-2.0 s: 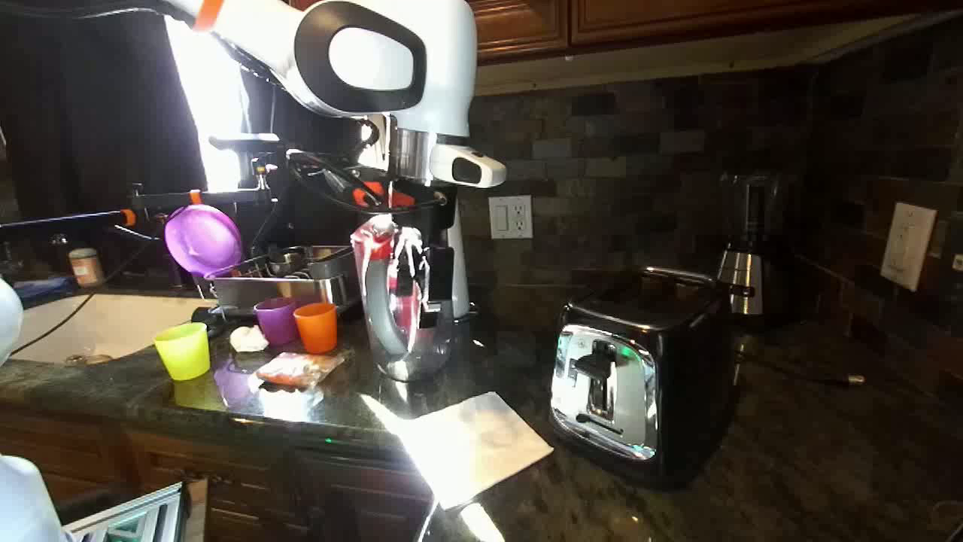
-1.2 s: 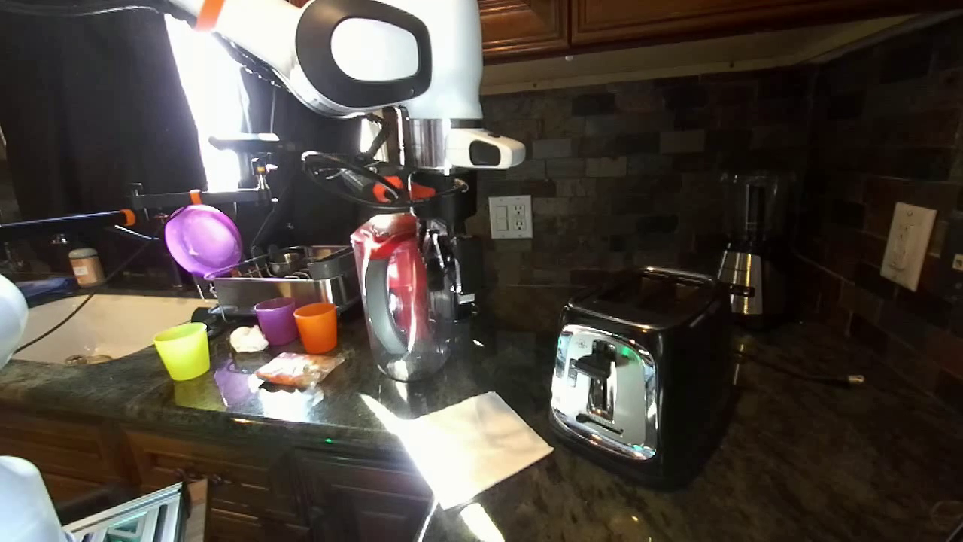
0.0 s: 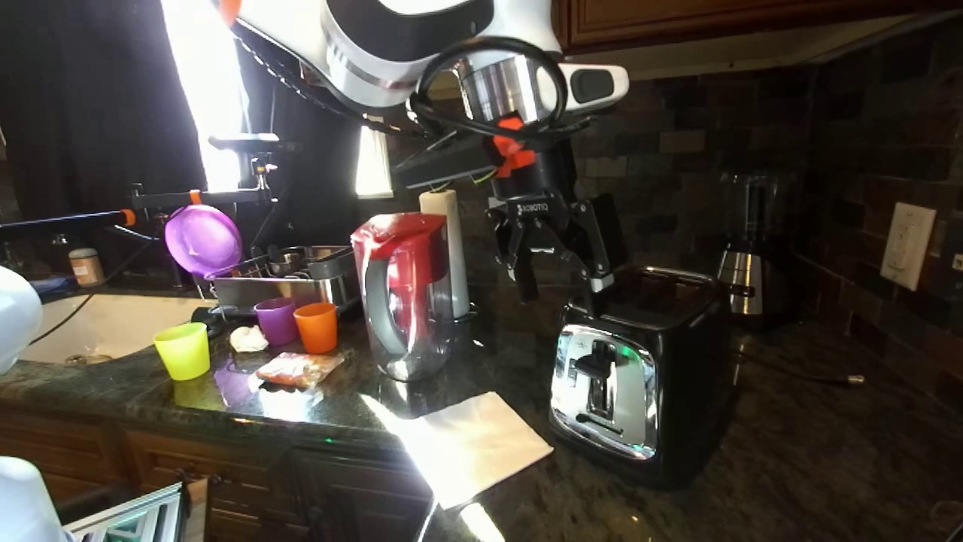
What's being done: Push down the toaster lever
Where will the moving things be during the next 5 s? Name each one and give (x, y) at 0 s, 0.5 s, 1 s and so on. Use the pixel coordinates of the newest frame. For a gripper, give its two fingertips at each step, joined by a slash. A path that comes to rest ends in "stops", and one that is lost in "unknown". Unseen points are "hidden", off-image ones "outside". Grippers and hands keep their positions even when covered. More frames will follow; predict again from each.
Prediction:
gripper: (599, 315)/(534, 304) (597, 345)/(532, 324) (598, 343)/(533, 322) (599, 342)/(534, 321) (598, 341)/(533, 321) (580, 348)/(547, 337) (573, 350)/(573, 350) (586, 359)/(585, 359) (584, 369)/(583, 368) stops

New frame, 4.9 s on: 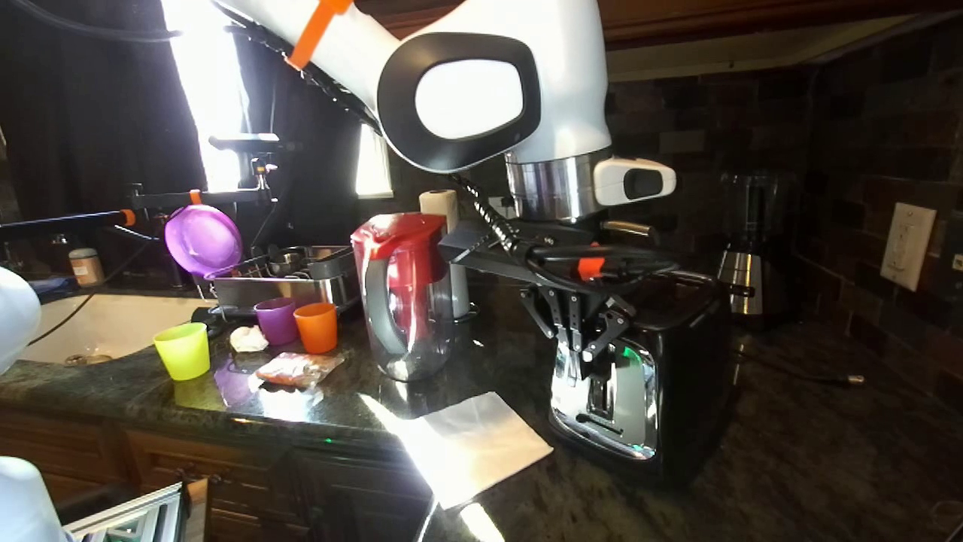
black toaster lever: (593, 366) (593, 366) (593, 371) (593, 388) (593, 398) (593, 409) (593, 410) (593, 387) (593, 366) stops
gripper: (584, 376)/(583, 376) (584, 376)/(584, 376) (585, 380)/(584, 379) (585, 397)/(584, 397) (585, 413)/(585, 413) (585, 418)/(585, 417) (585, 417)/(585, 417) (588, 406)/(587, 406) (603, 397)/(602, 396) (573, 395)/(572, 395) (558, 377)/(547, 373)

